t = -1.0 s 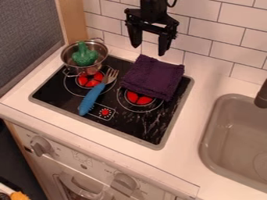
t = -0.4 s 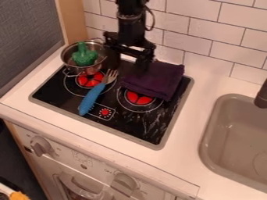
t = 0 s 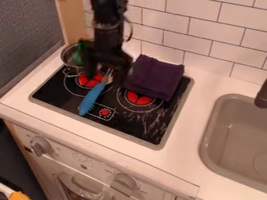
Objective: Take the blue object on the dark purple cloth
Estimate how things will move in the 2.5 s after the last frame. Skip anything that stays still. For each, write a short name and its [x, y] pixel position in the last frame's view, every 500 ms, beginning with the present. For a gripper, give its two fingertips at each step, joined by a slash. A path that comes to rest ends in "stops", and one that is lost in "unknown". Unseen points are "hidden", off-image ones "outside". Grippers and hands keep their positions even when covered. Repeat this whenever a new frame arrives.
blue-handled fork: [97, 92] [97, 92] [97, 91] [98, 88] [125, 73] [151, 59]
black robot gripper: [89, 78]/[118, 86] [76, 98]/[102, 105] [76, 101]/[99, 107] [82, 96]/[99, 101] [111, 81]/[127, 85] [139, 68]/[154, 71]

